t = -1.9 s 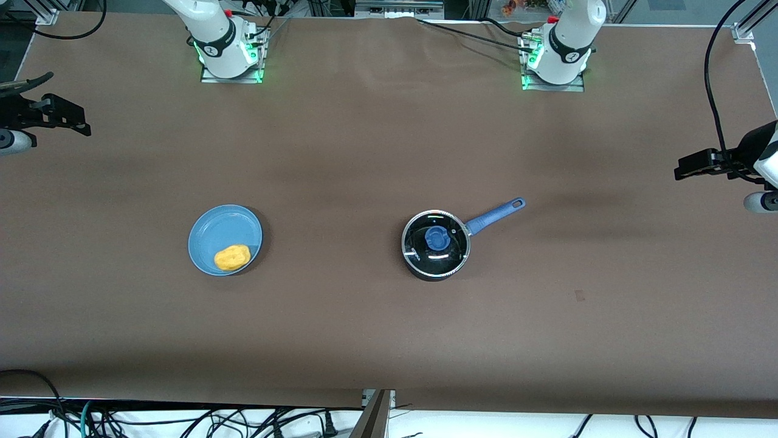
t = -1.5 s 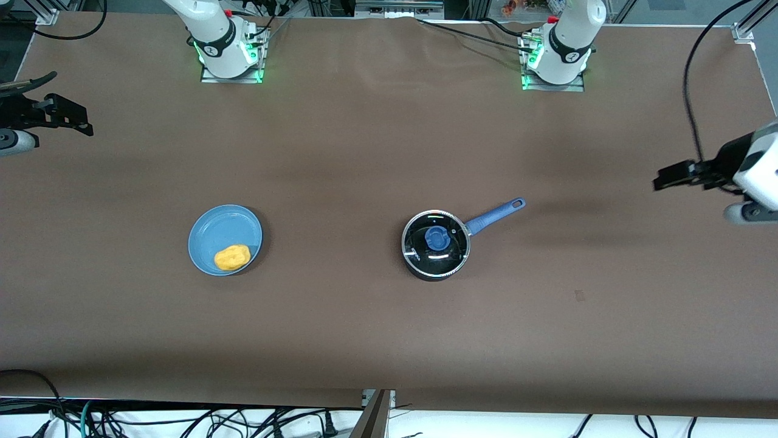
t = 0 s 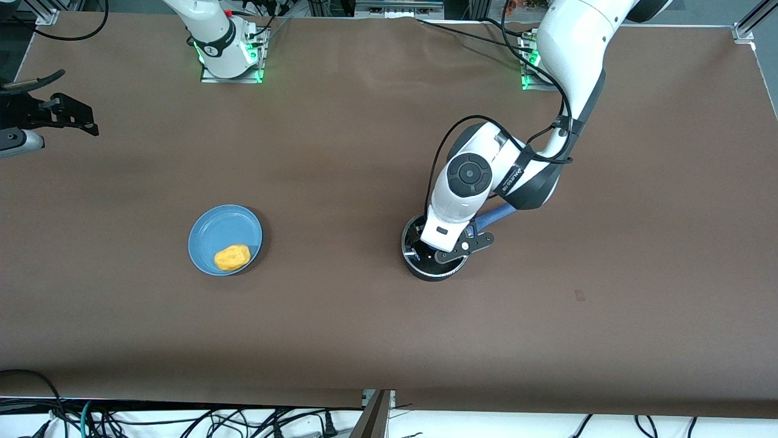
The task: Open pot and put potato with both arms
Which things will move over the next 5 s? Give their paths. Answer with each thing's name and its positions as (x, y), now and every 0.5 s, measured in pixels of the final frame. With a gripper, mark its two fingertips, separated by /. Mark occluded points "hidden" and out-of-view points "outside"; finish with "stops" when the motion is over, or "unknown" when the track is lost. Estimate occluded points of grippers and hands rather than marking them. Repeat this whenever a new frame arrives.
glass lid with blue knob: (435, 243) (435, 243) (435, 243) (435, 243) (440, 248) (471, 256) (569, 263) (605, 255) (621, 245) stops
robot's left gripper: (422, 237)/(455, 225) (419, 240)/(451, 227) (423, 242)/(449, 230) (426, 241)/(446, 232) (426, 242)/(446, 234) (457, 252)/(479, 244) (564, 260)/(589, 261) (618, 246)/(640, 251) (619, 238)/(640, 243) (619, 237)/(649, 242) (645, 222)/(682, 224)
robot's right gripper: (45, 143)/(94, 132) (45, 143)/(94, 132) (45, 143)/(94, 132) (45, 143)/(95, 132) (78, 164)/(121, 153) (94, 171)/(138, 159) (139, 196)/(177, 204) (216, 238)/(245, 253) (215, 240)/(241, 256) (210, 244)/(236, 259) (210, 250)/(236, 264)

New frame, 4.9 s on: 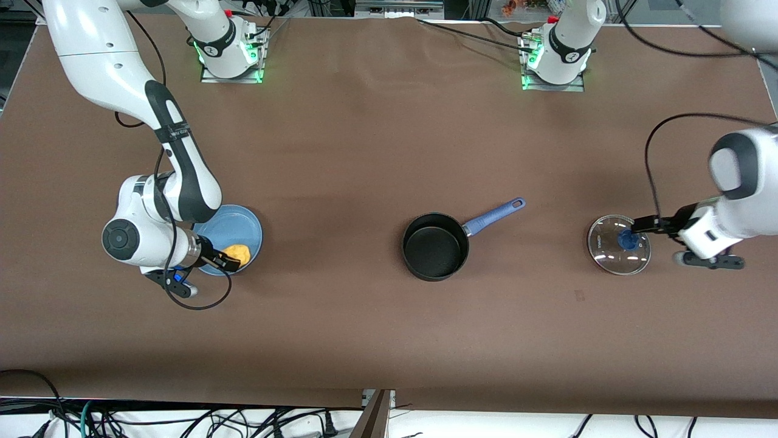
yellow potato: (232, 257) (234, 252) (260, 239) (313, 223) (400, 215) (436, 232) (427, 262) stops
robot's left gripper: (635, 229)/(670, 232) (660, 188)/(704, 186) (671, 170)/(718, 168) (662, 171)/(710, 169) stops
robot's right gripper: (210, 249)/(235, 263) (218, 252)/(235, 262) (233, 245)/(250, 254) (298, 222)/(314, 235) (402, 211)/(414, 227) (429, 207)/(441, 229) (386, 228)/(403, 256) (301, 209)/(324, 236) (182, 159)/(220, 170) (92, 133)/(138, 132) (79, 142)/(128, 139)

